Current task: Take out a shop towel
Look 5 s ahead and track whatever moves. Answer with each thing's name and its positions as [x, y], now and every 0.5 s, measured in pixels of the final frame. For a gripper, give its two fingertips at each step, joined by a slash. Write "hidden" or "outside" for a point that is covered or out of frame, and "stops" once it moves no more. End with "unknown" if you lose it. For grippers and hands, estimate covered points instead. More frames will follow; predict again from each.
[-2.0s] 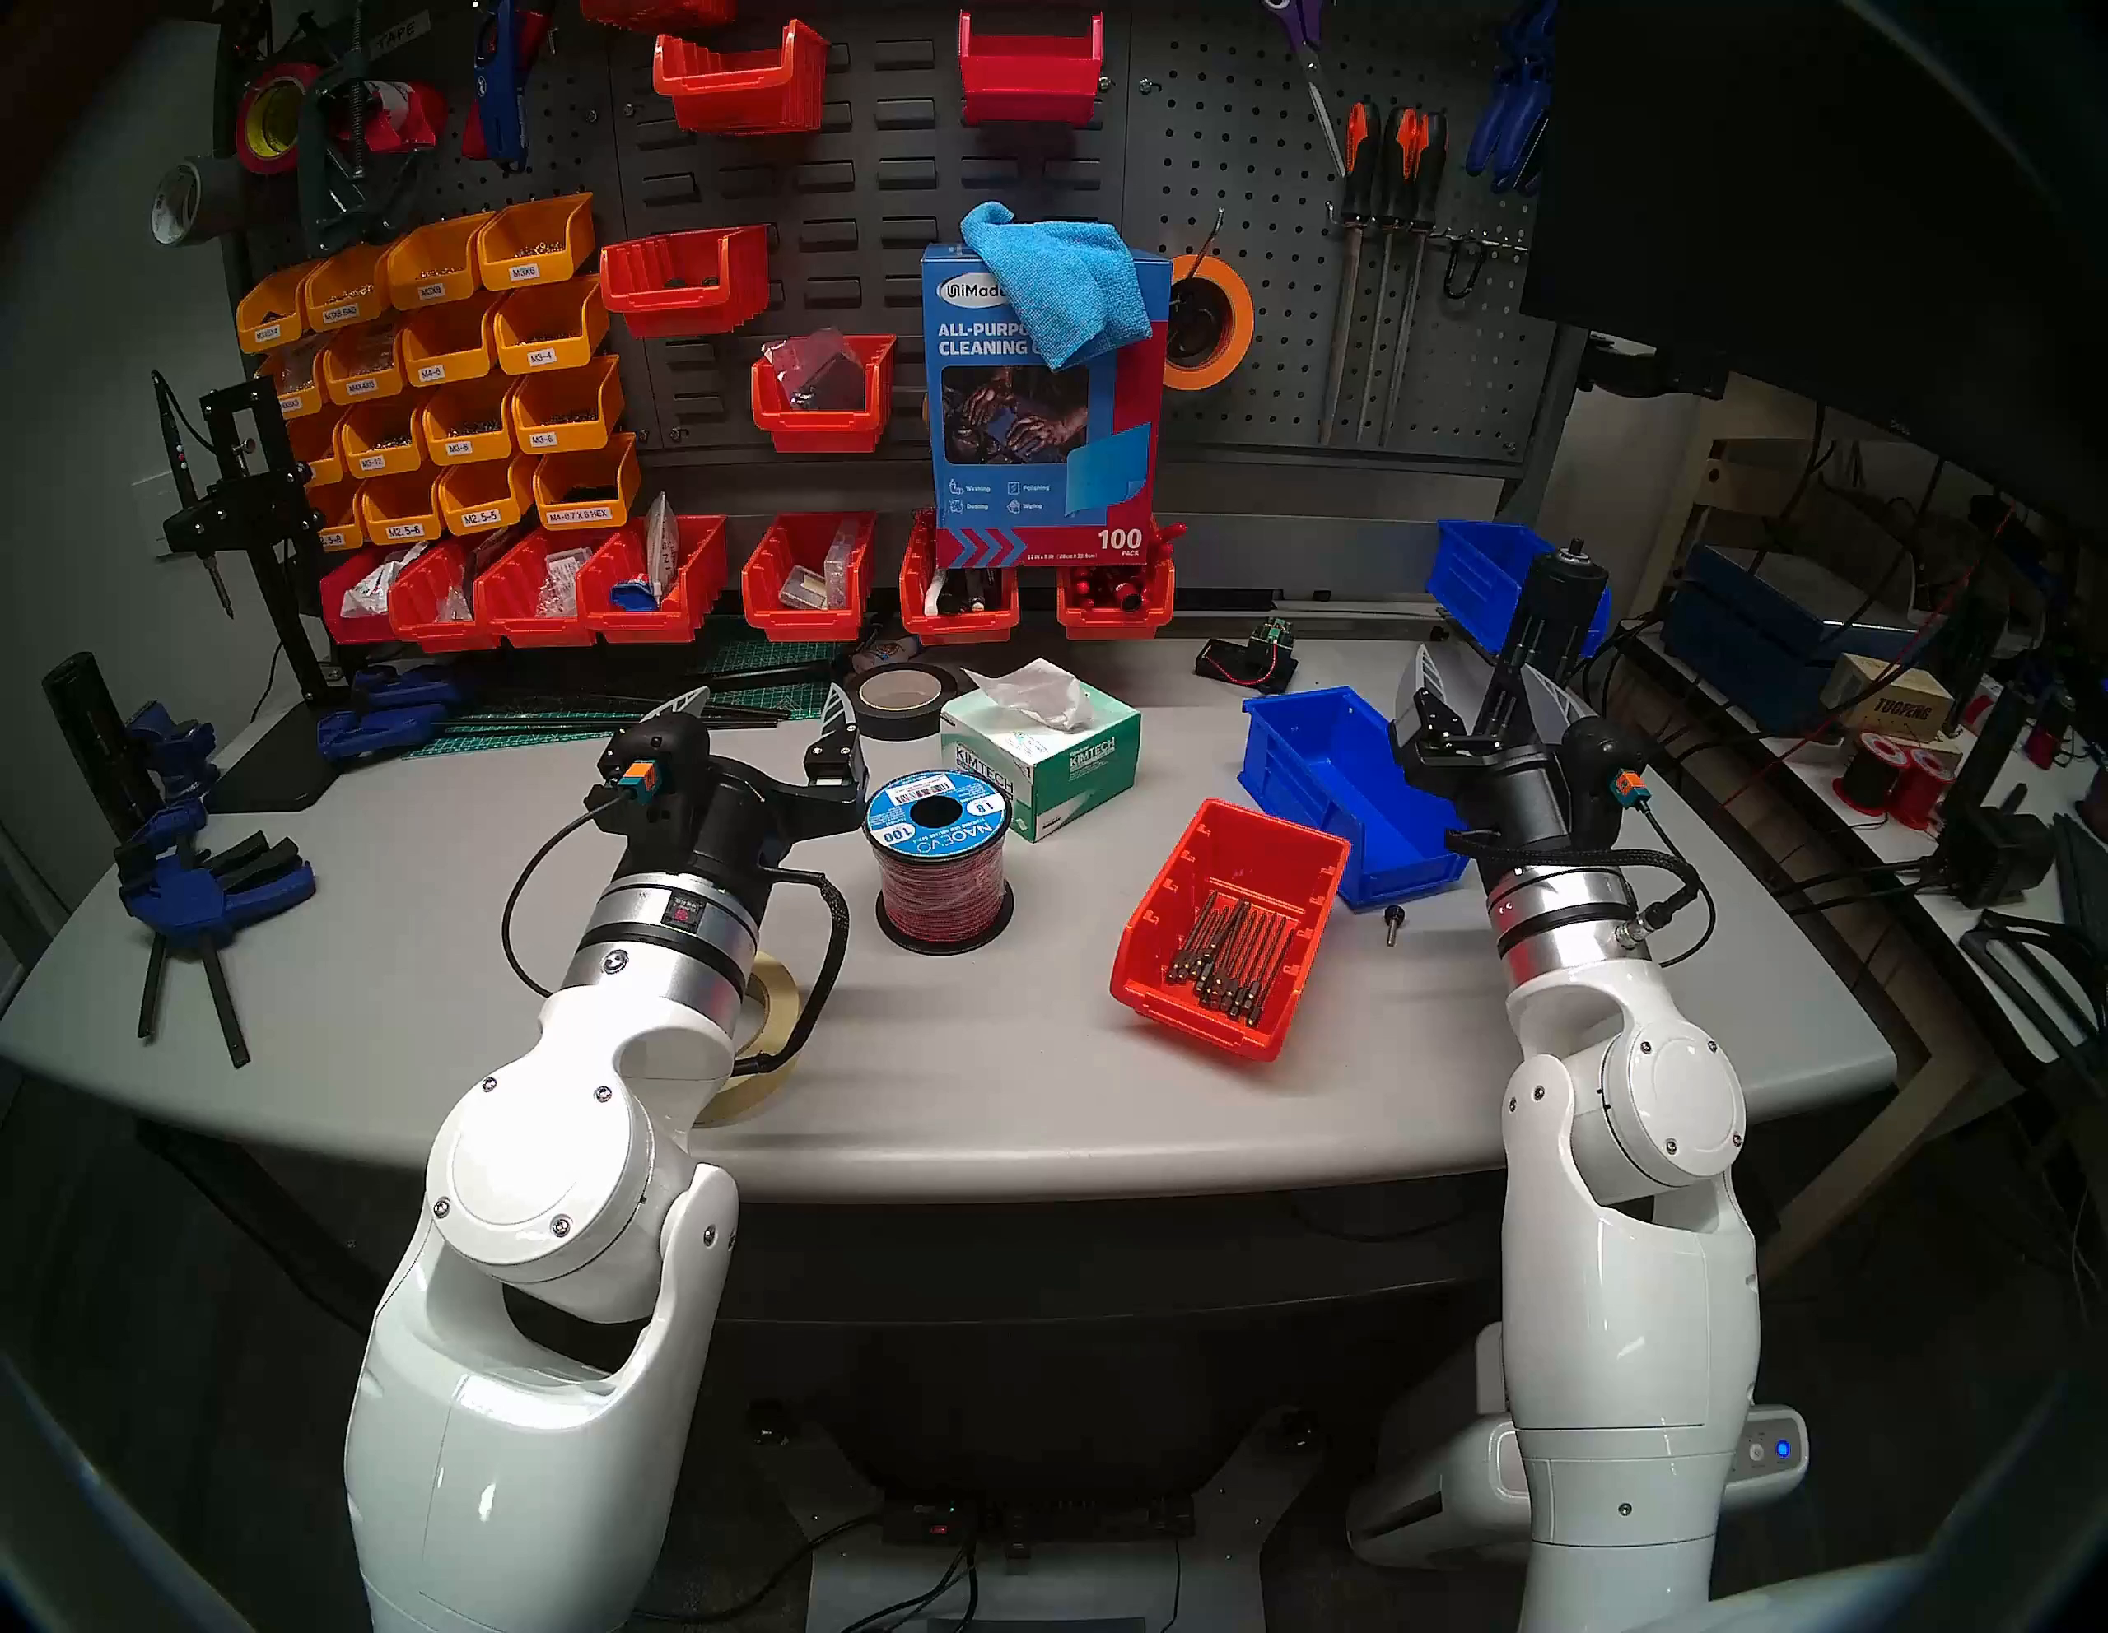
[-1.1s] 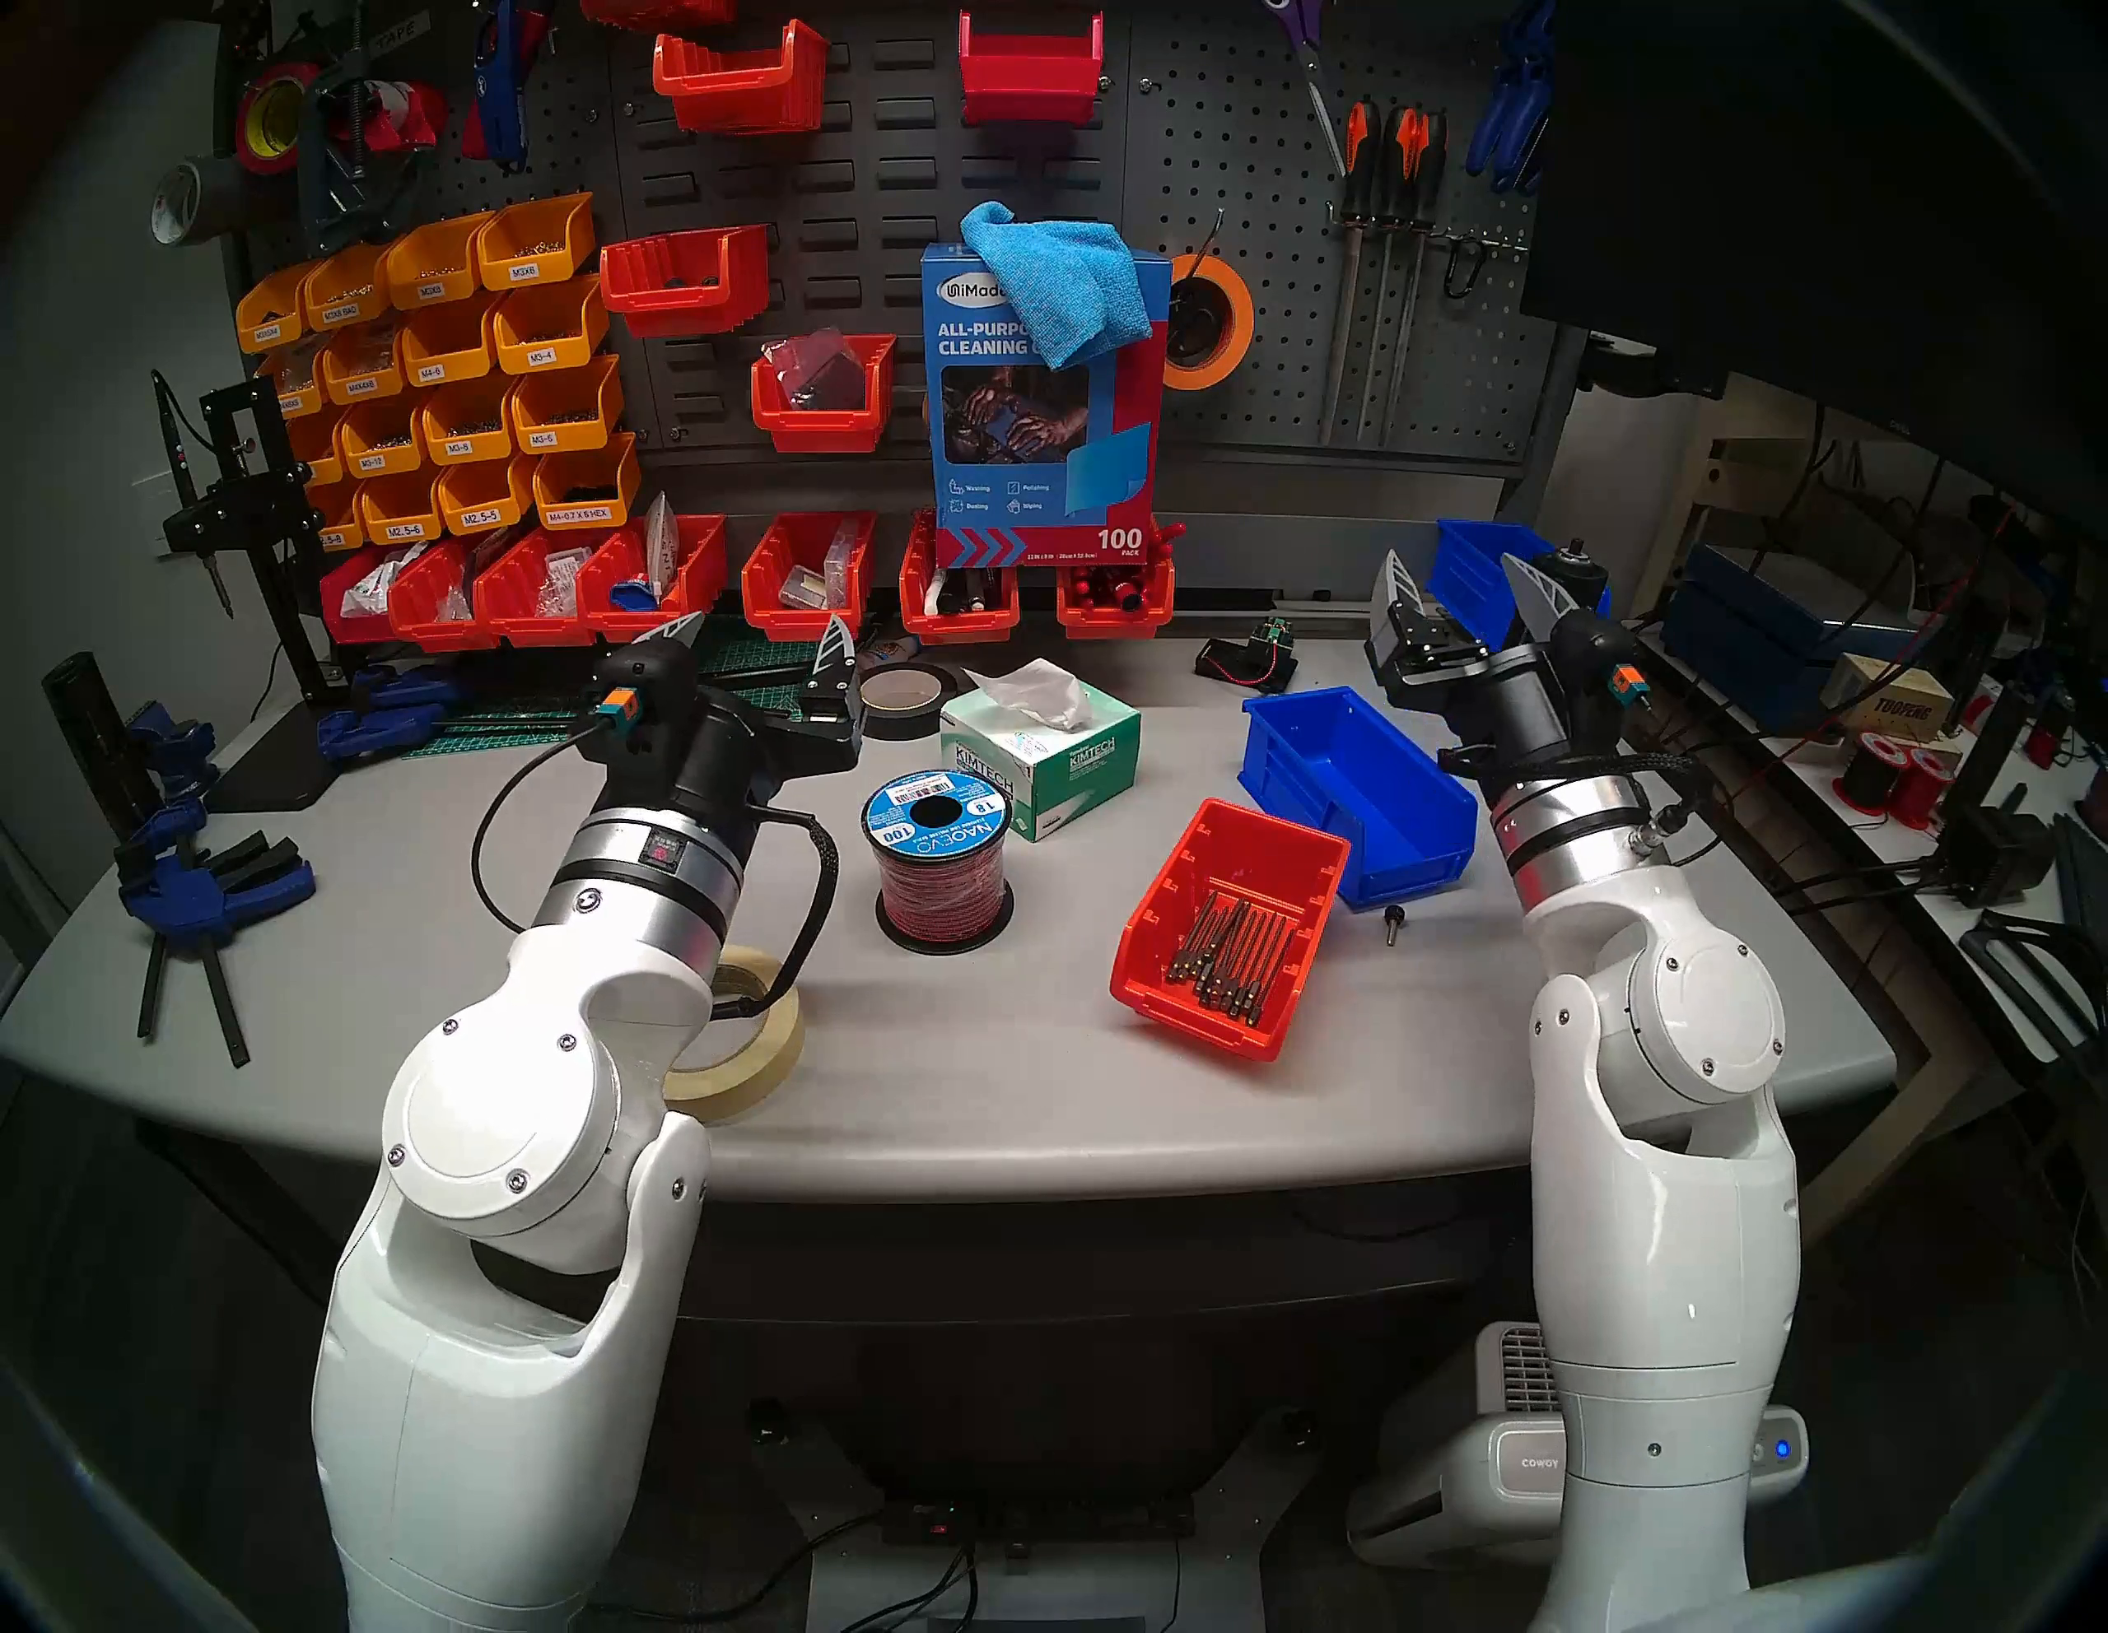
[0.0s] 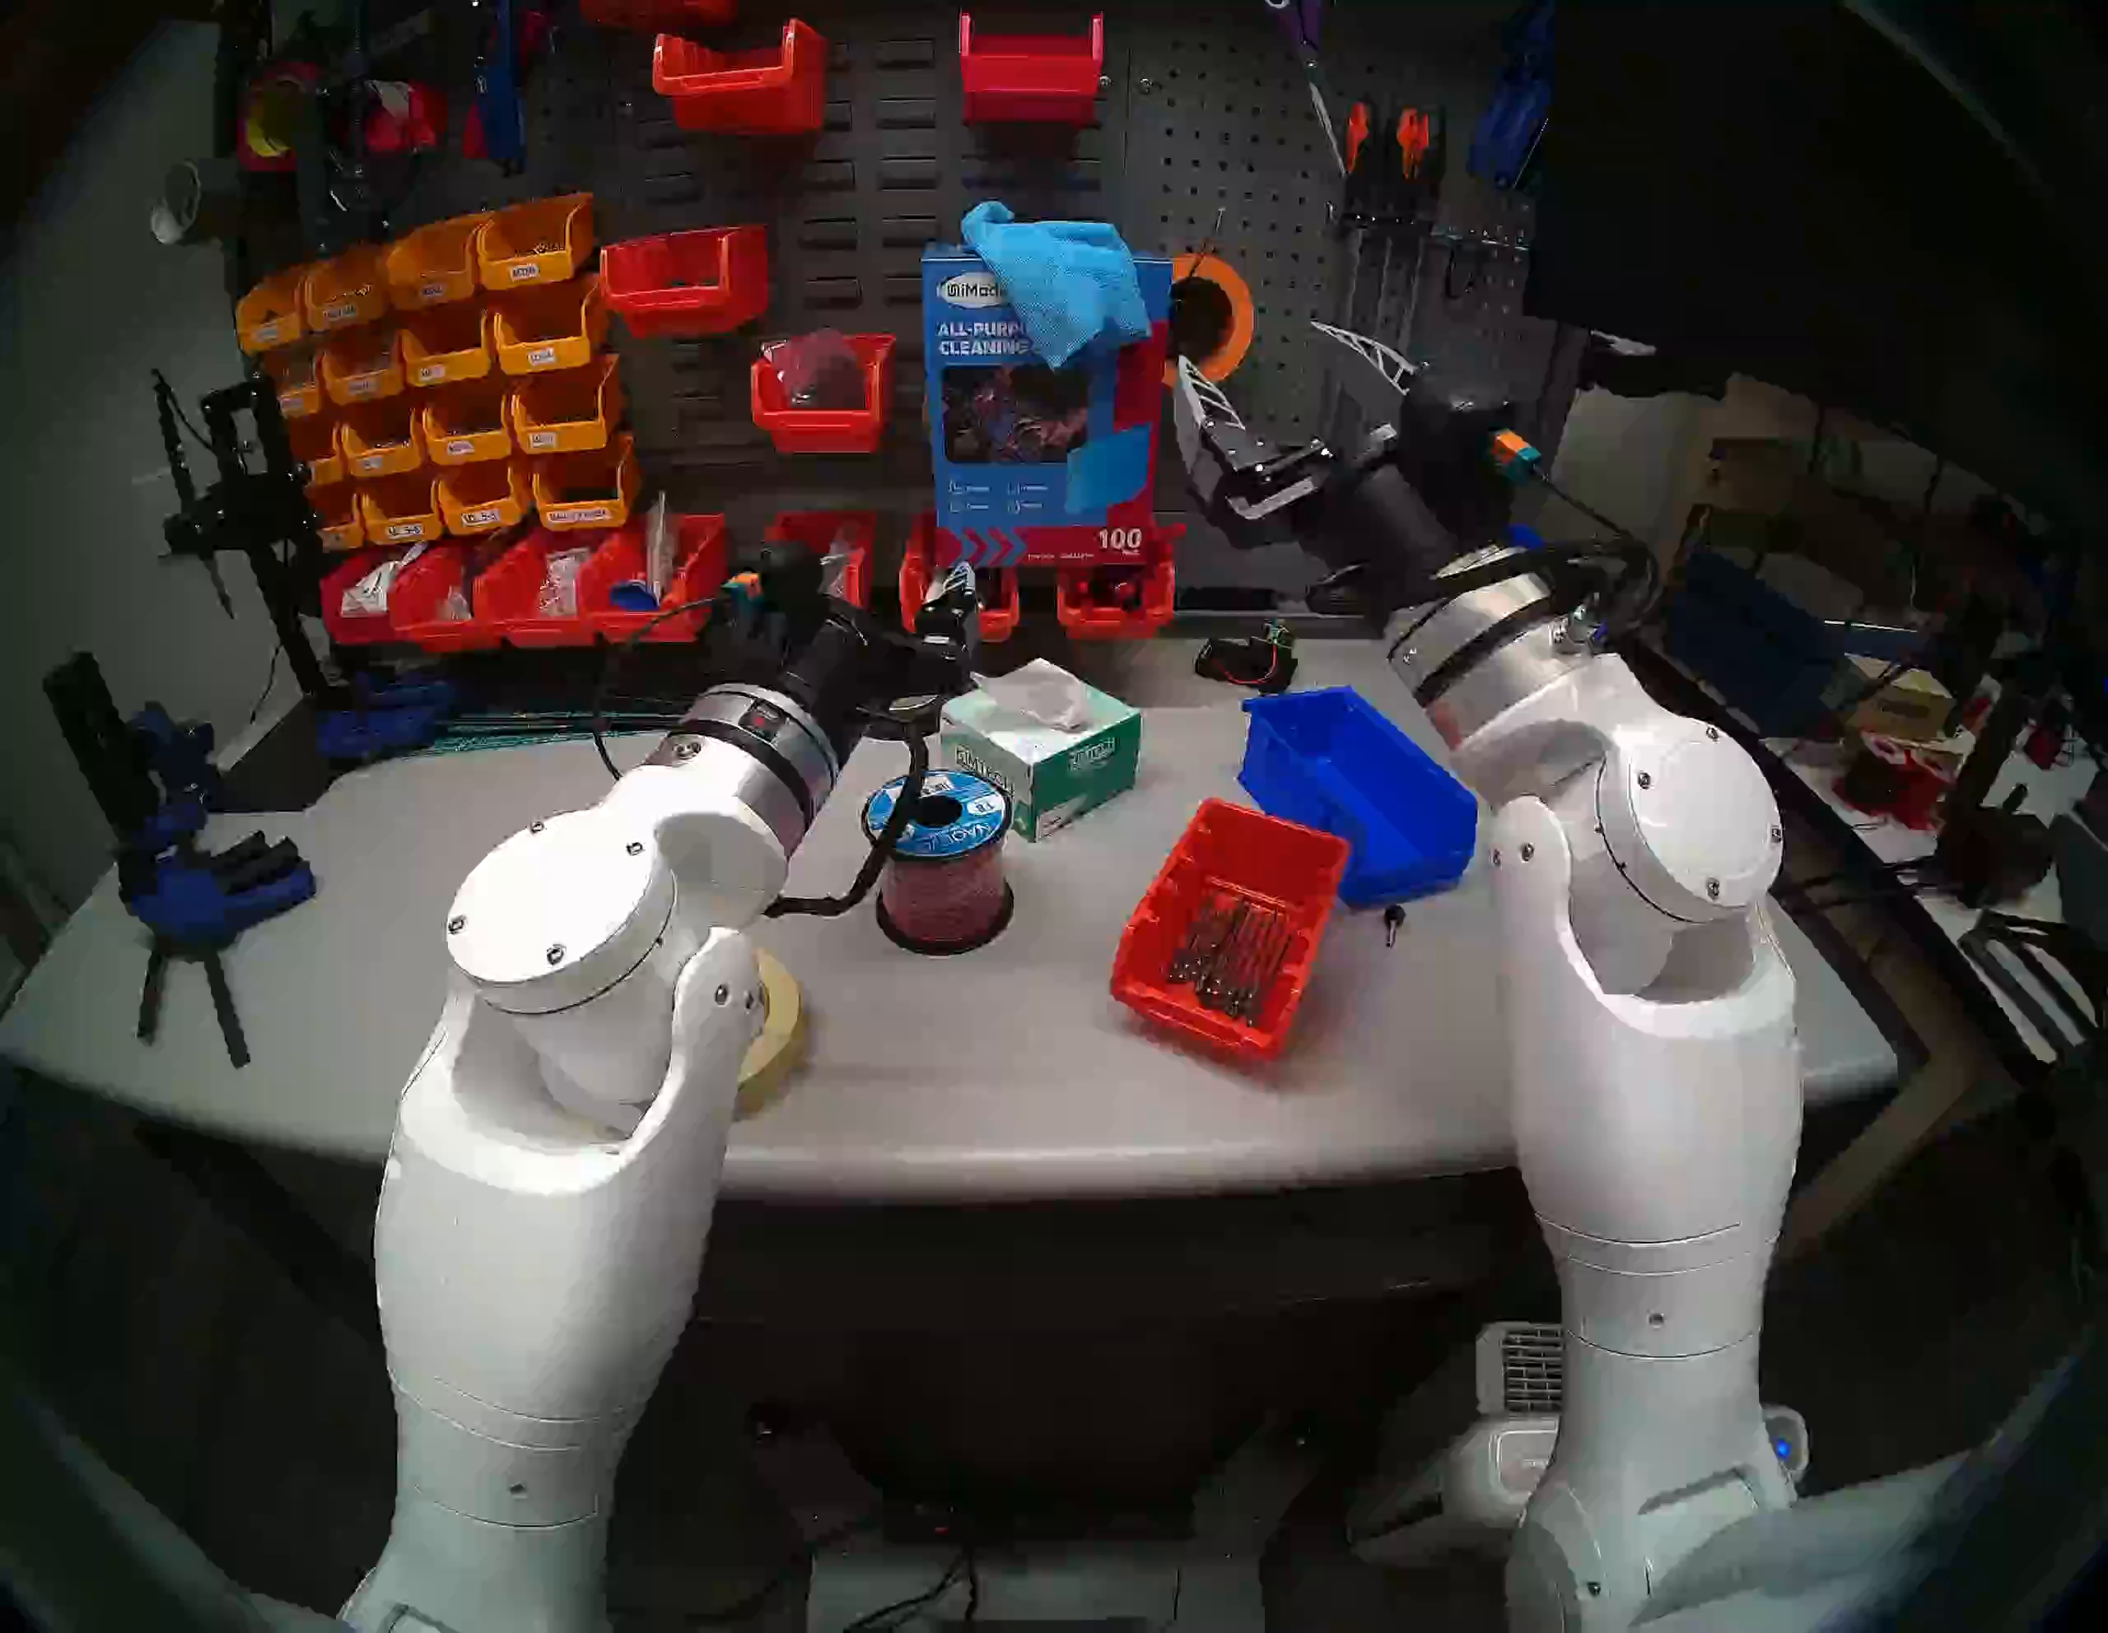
robot's left gripper: [820, 583]/[941, 591] [865, 537]/[982, 545] [932, 546]/[1042, 561] [896, 507]/[1004, 527] [908, 490]/[1012, 512] [934, 476]/[1034, 503] [918, 461]/[1015, 486] [918, 448]/[1015, 470] [894, 438]/[994, 457] [821, 414]/[925, 430] [896, 448]/[996, 469]
robot's right gripper: [1346, 379]/[1223, 417] [1328, 341]/[1203, 384] [1394, 292]/[1272, 318] [1367, 277]/[1253, 300] [1338, 266]/[1229, 293] [1332, 243]/[1224, 273] [1333, 223]/[1221, 260] [1336, 228]/[1224, 266] [1339, 240]/[1227, 275] [1333, 251]/[1223, 284] [1355, 249]/[1243, 280]

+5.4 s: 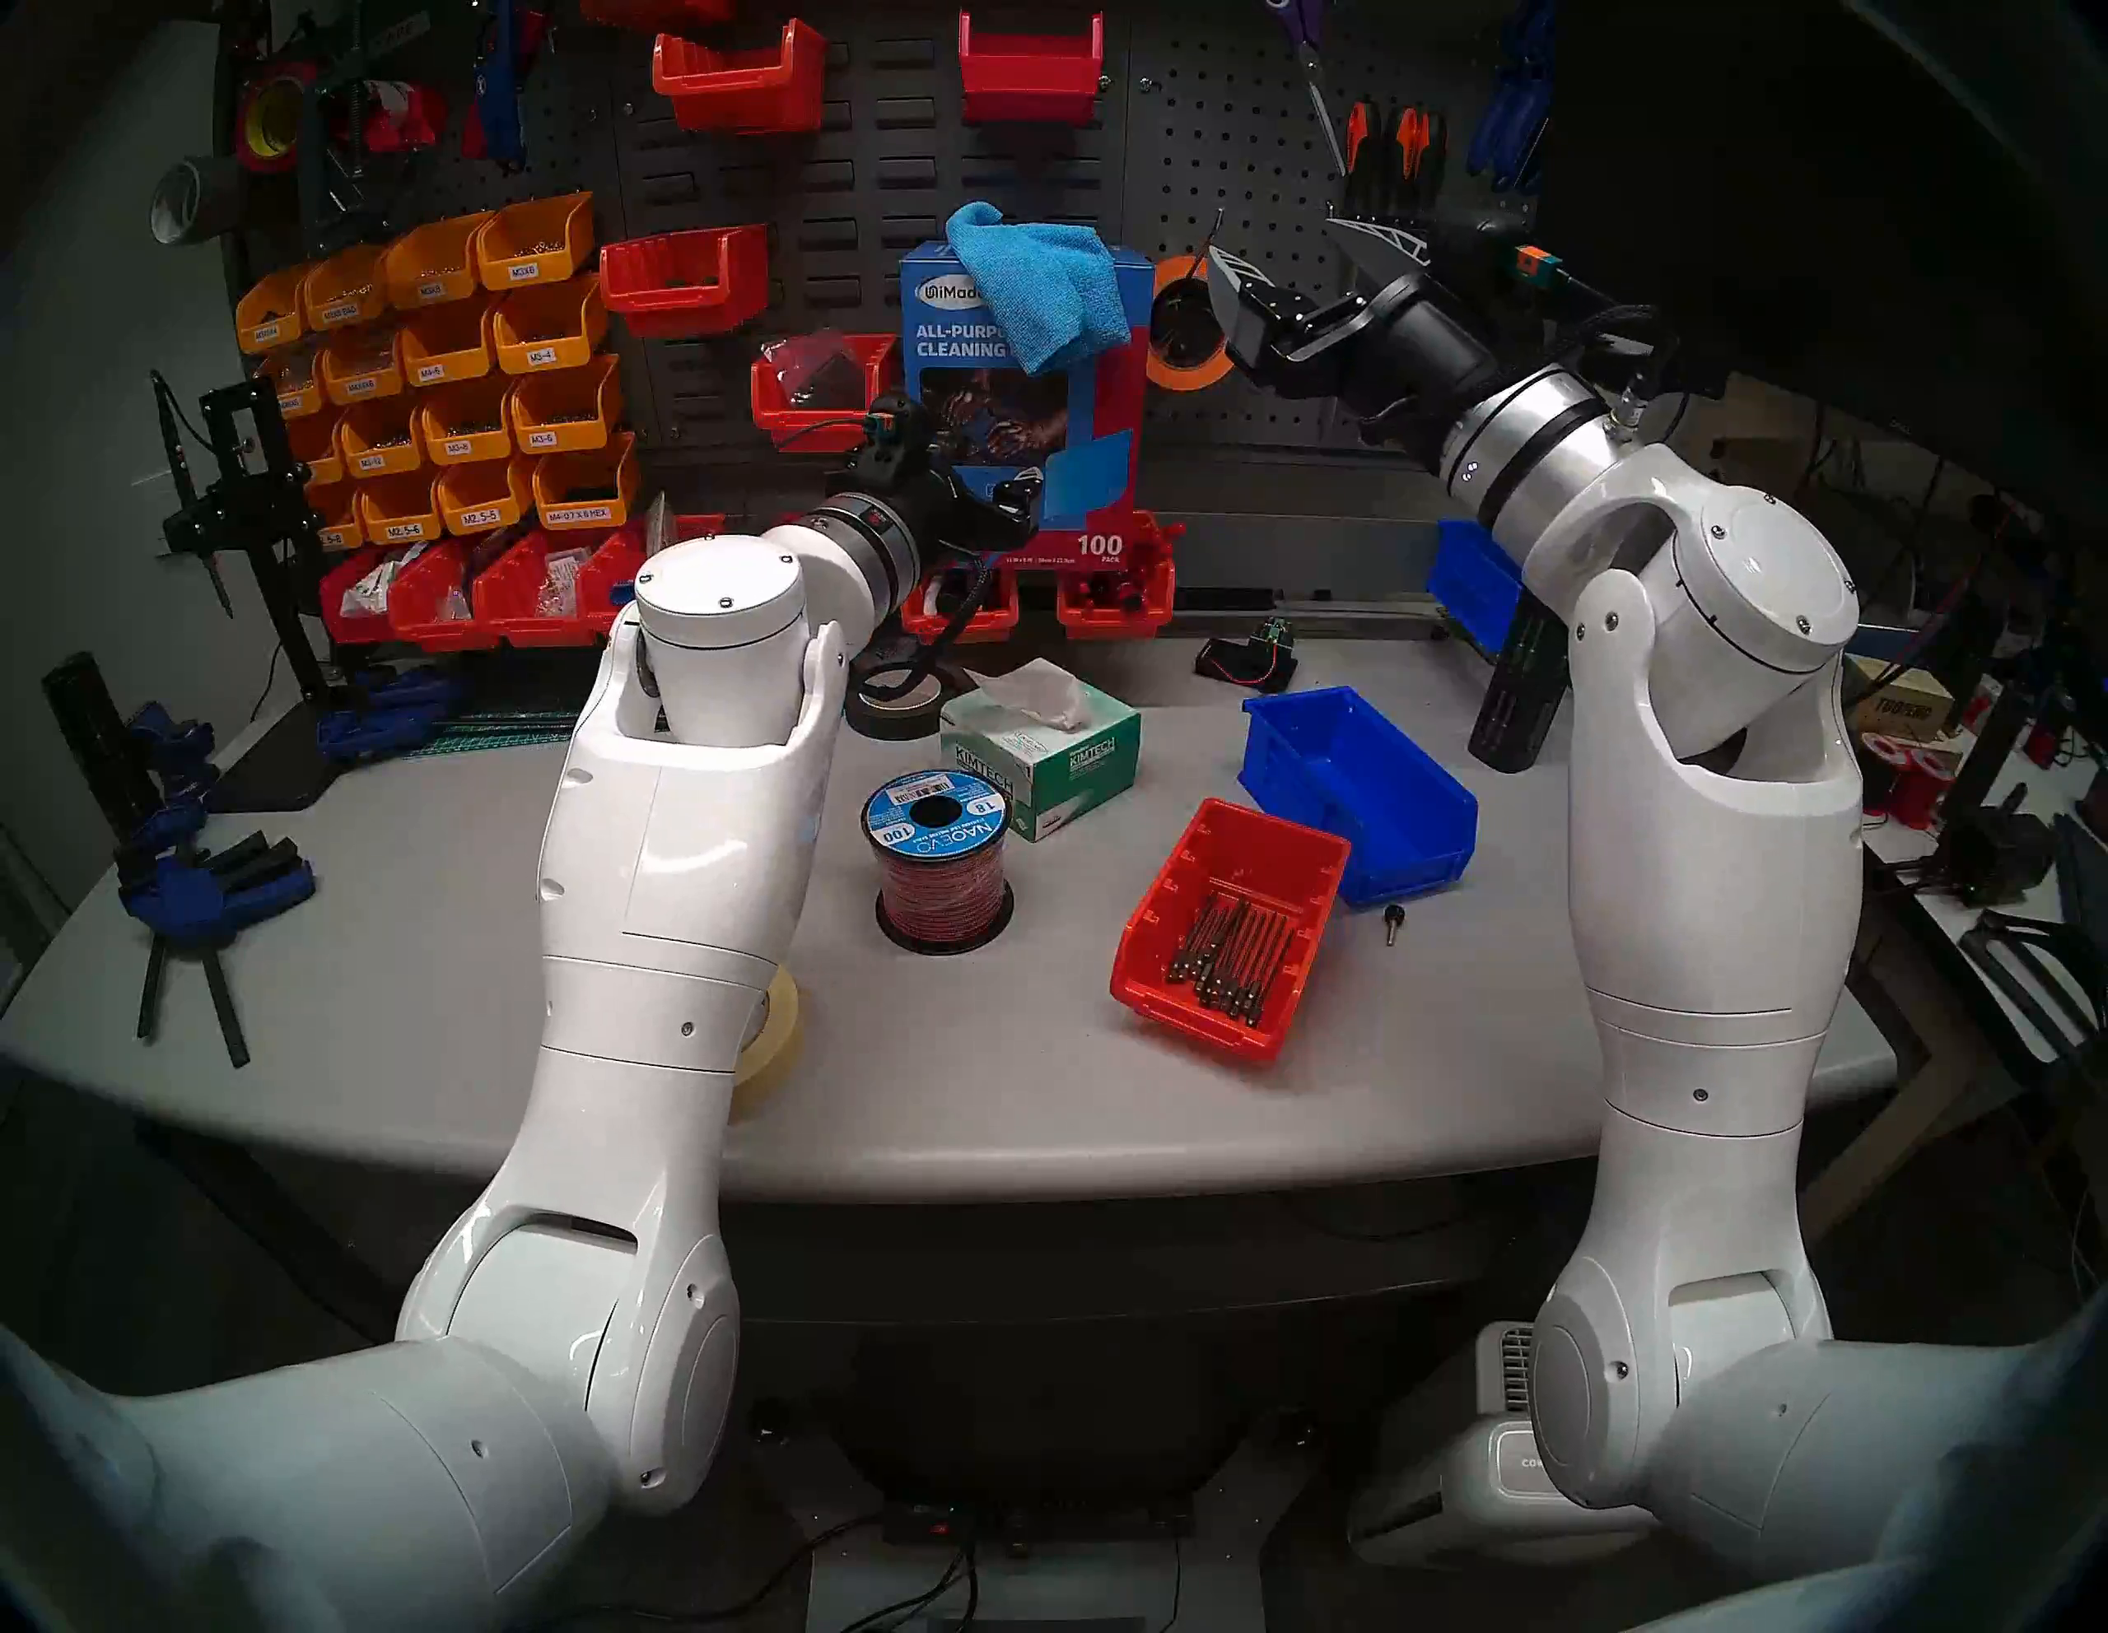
robot's left gripper: [920, 457]/[1019, 481] [858, 451]/[957, 468] [905, 495]/[998, 514] [916, 480]/[1009, 500] [897, 447]/[993, 472] [856, 439]/[955, 465] [902, 445]/[1001, 473] stops
robot's right gripper: [1381, 262]/[1270, 293] [1368, 292]/[1260, 322] [1343, 302]/[1237, 332] [1377, 290]/[1269, 320] [1352, 284]/[1245, 318] [1303, 291]/[1200, 328] [1337, 275]/[1233, 310] [1364, 278]/[1259, 312] [1307, 303]/[1209, 341] [1257, 281]/[1166, 322] [1231, 249]/[1143, 293]

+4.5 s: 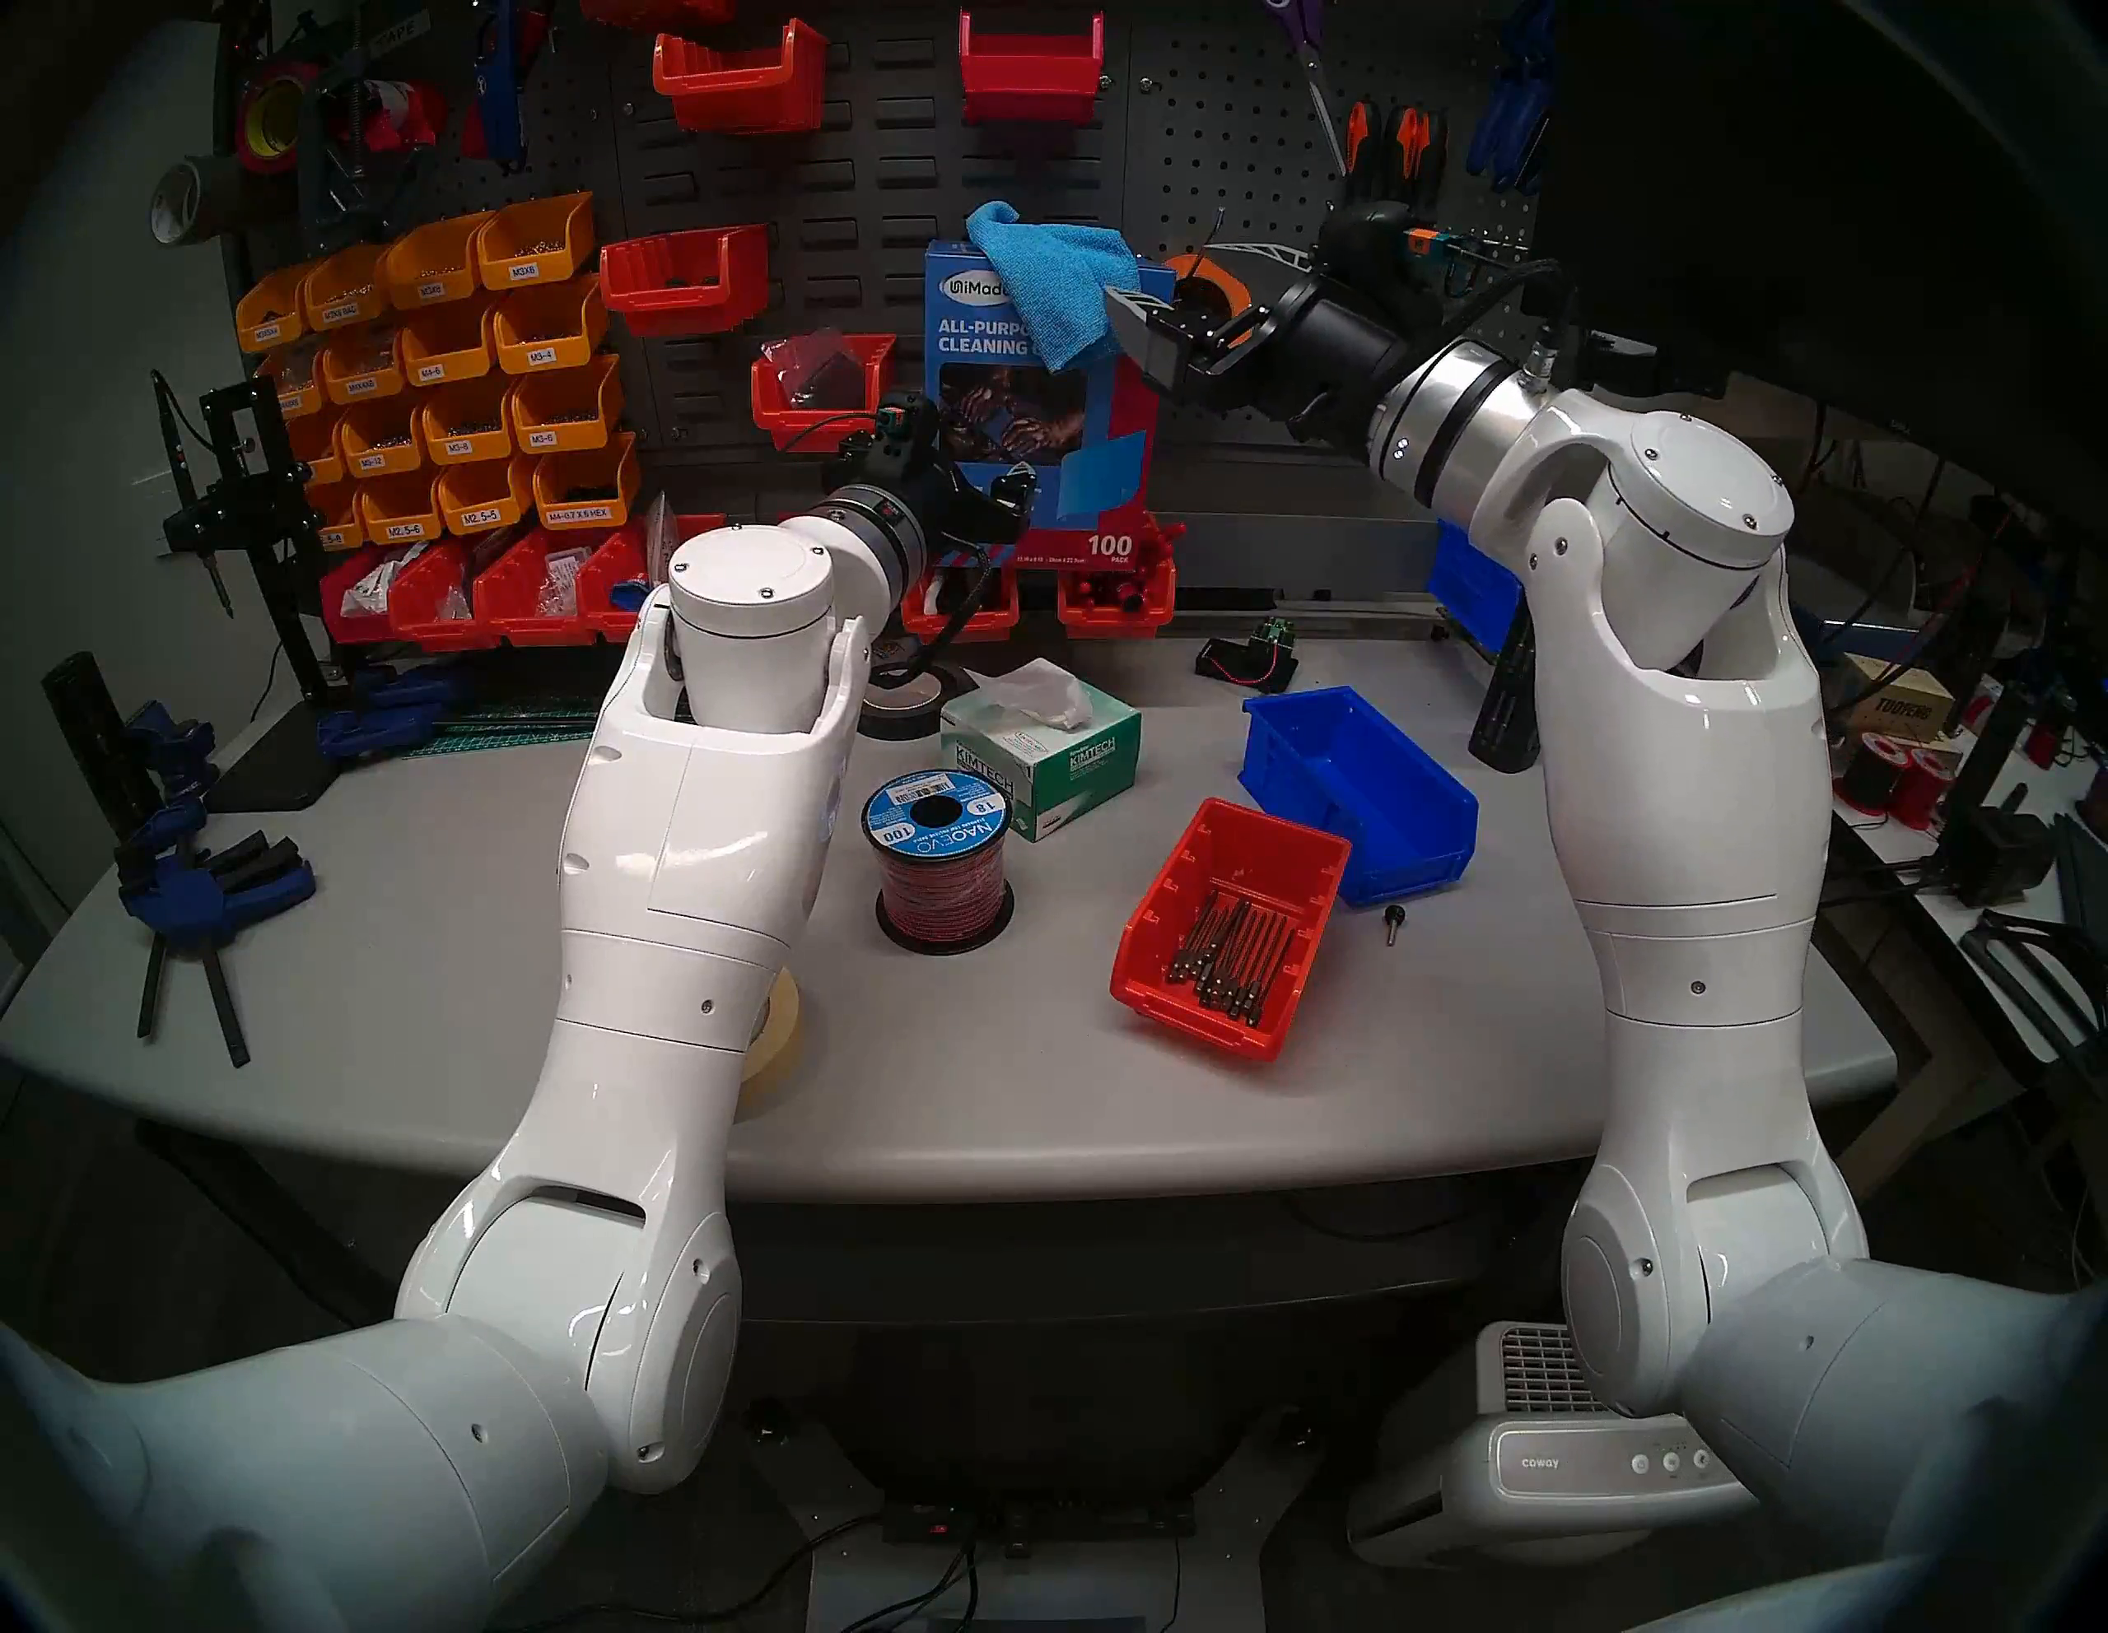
blue shop towel: [1061, 280] [1061, 280] [1061, 277] [1057, 277] [1052, 277] [1041, 270] [1031, 220] [1034, 168] [1005, 126] [998, 84] [1009, 55]
robot's right gripper: [1257, 281]/[1166, 322] [1231, 249]/[1143, 293] [1138, 315]/[1056, 364] [1134, 307]/[1055, 357] [1126, 289]/[1053, 343] [1086, 305]/[1084, 306] [1087, 187]/[1084, 189] [1068, 33]/[1066, 34] outside outside outside

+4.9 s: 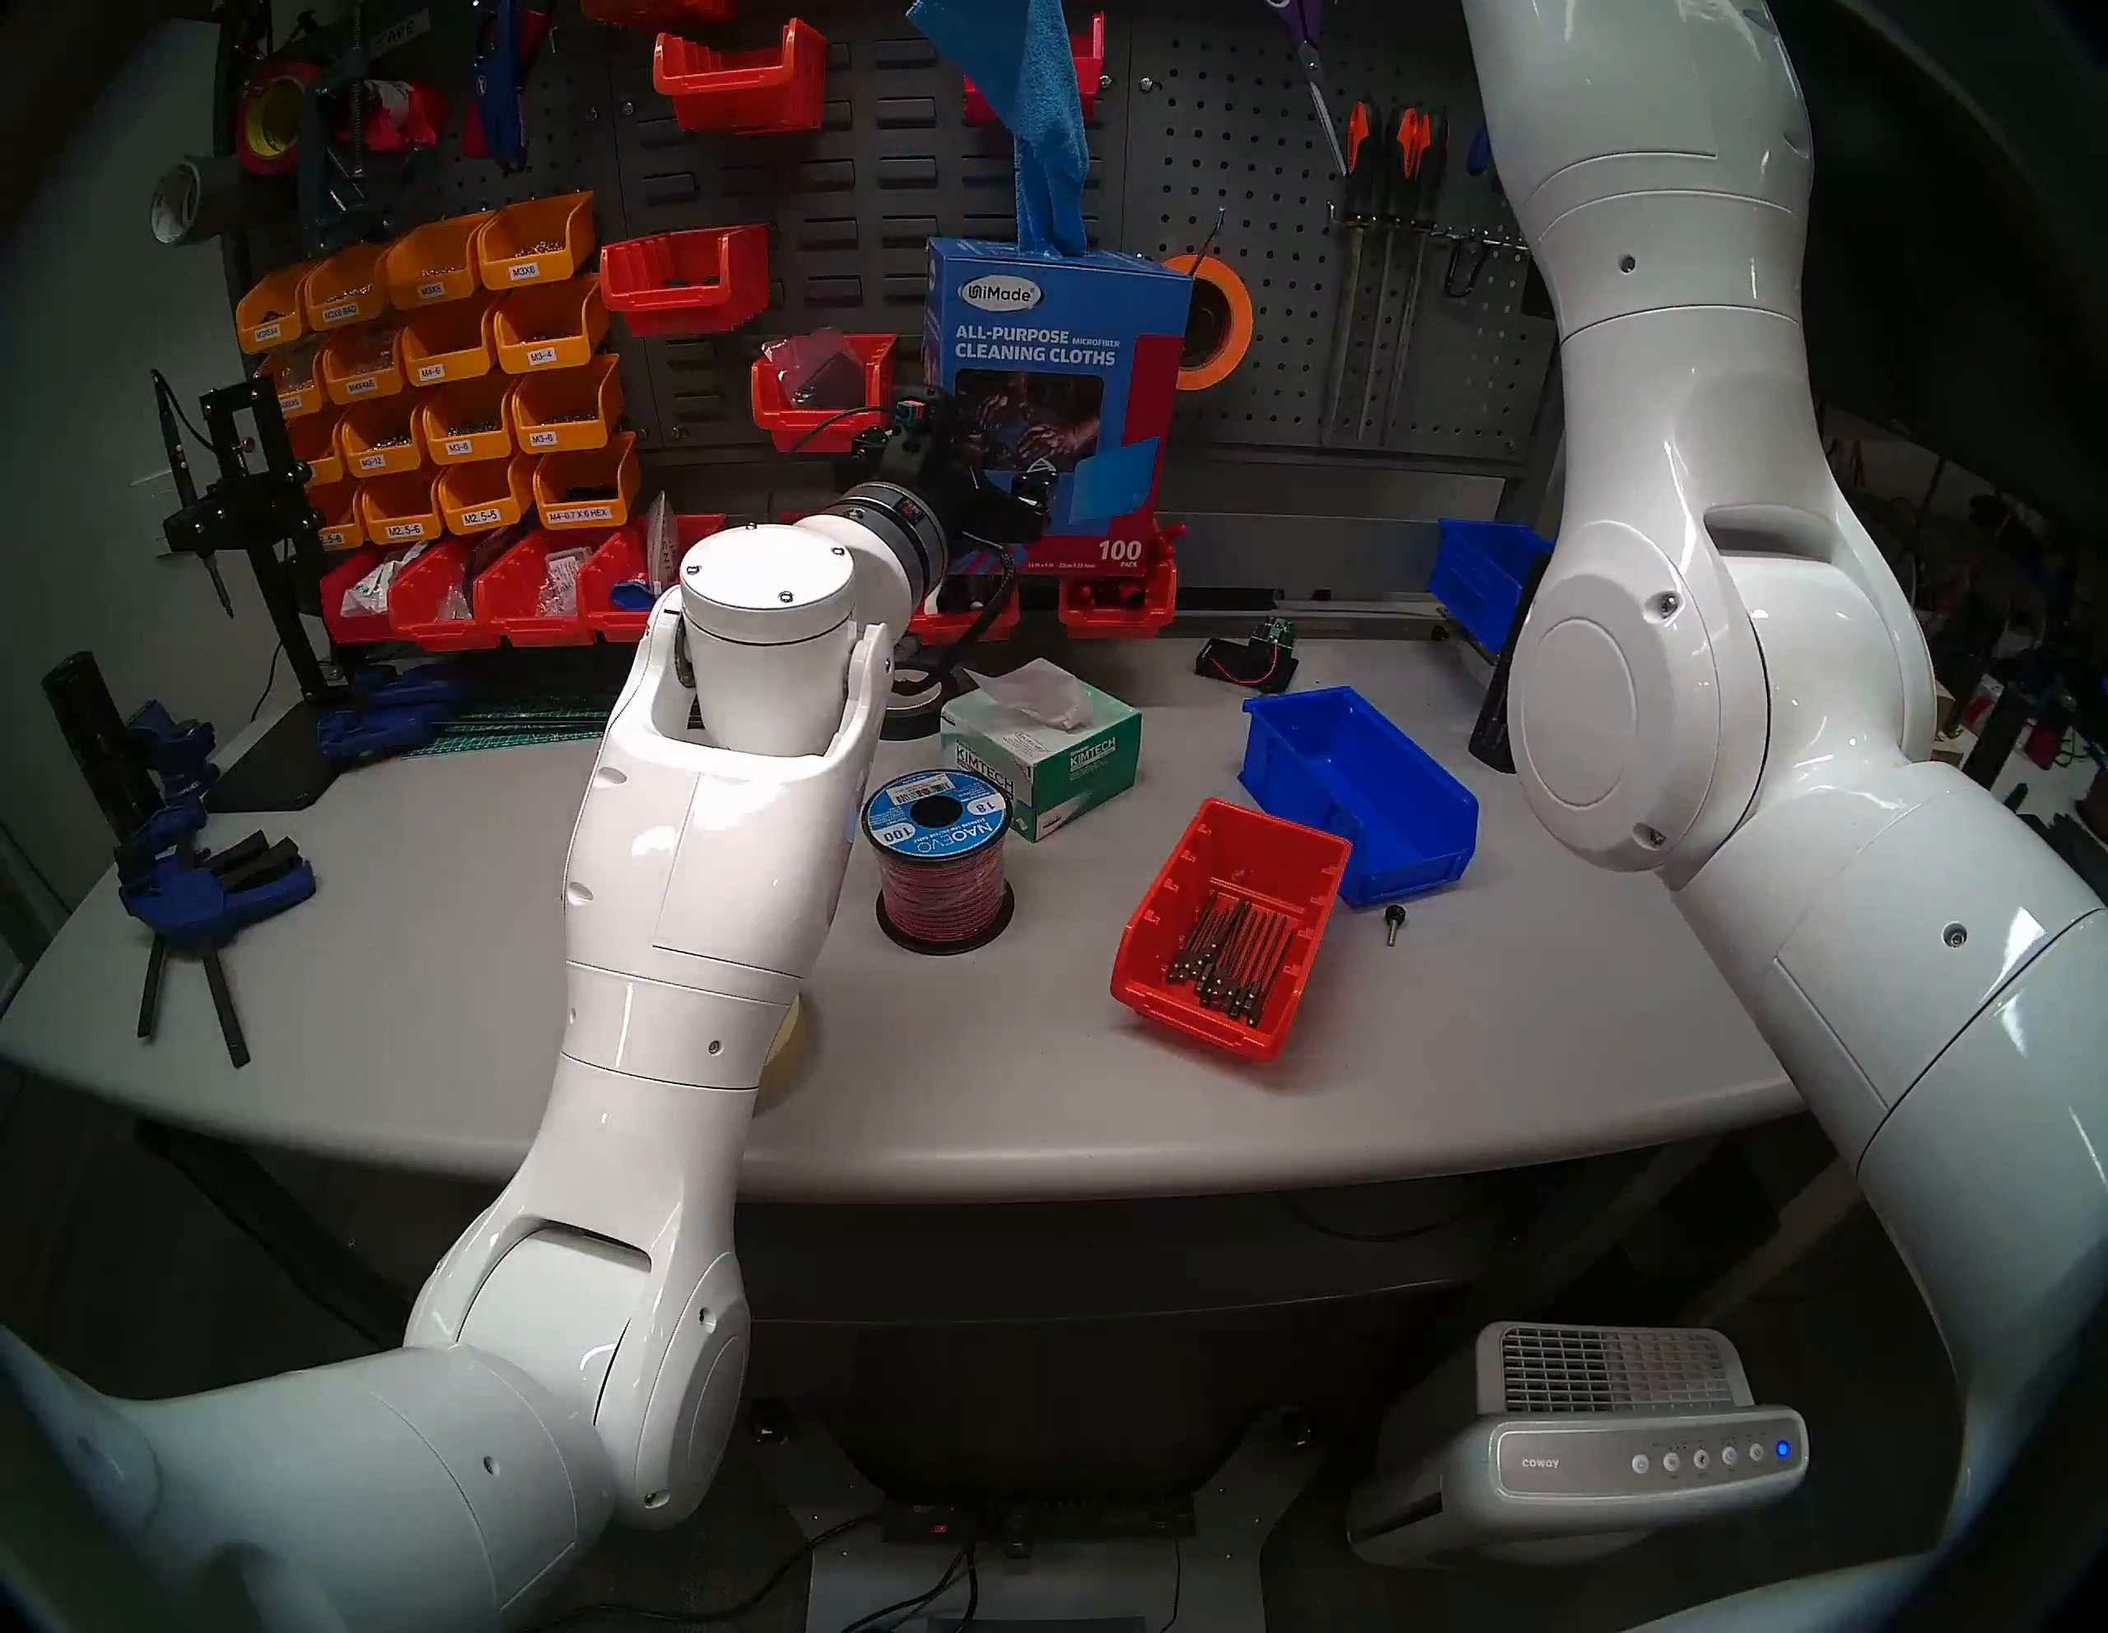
robot's left gripper: [928, 445]/[1031, 472] [930, 442]/[1034, 469] [883, 404]/[992, 432] [830, 359]/[946, 385] [821, 218]/[948, 238] [882, 235]/[1000, 253] [888, 209]/[1006, 226] [887, 176]/[1005, 191] [911, 184]/[1025, 194] [949, 167]/[1062, 172] [980, 203]/[1086, 208]

